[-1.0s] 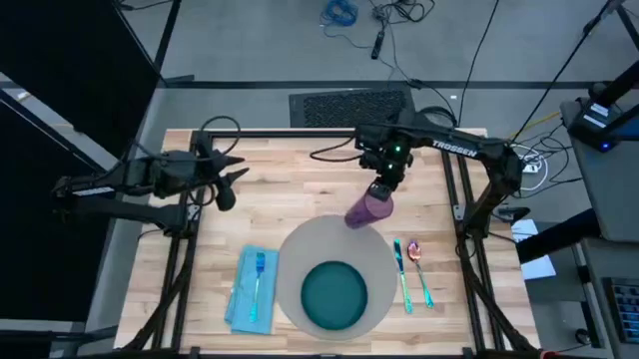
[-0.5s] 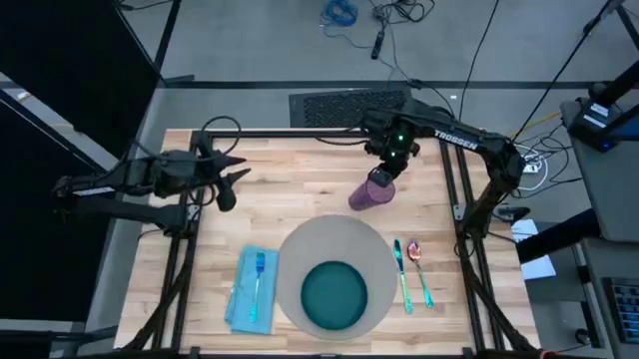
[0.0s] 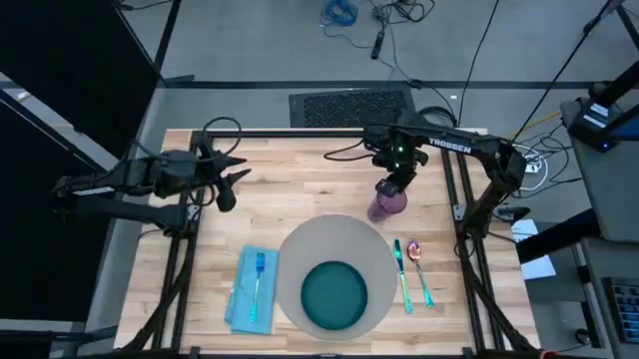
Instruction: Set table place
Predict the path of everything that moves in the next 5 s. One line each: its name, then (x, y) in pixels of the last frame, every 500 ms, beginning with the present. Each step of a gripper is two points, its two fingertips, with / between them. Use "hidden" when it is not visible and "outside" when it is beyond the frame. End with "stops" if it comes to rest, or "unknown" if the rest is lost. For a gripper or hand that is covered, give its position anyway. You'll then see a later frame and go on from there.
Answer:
left gripper: (247, 160)/(252, 170) (247, 160)/(252, 170) (247, 160)/(252, 170) (249, 162)/(253, 172) (245, 162)/(248, 173) (238, 162)/(242, 171) (232, 162)/(236, 170) (234, 165)/(238, 173) (235, 173)/(237, 182) (242, 181)/(244, 191) (249, 185)/(251, 194)
right gripper: (376, 188)/(387, 196) (373, 187)/(385, 195) (373, 181)/(385, 189) (436, 175)/(443, 179) (437, 211)/(442, 219) (423, 217)/(427, 225) (409, 223)/(412, 231) (407, 227)/(410, 236) (405, 233)/(408, 242) (402, 226)/(405, 234) (400, 218)/(402, 226)

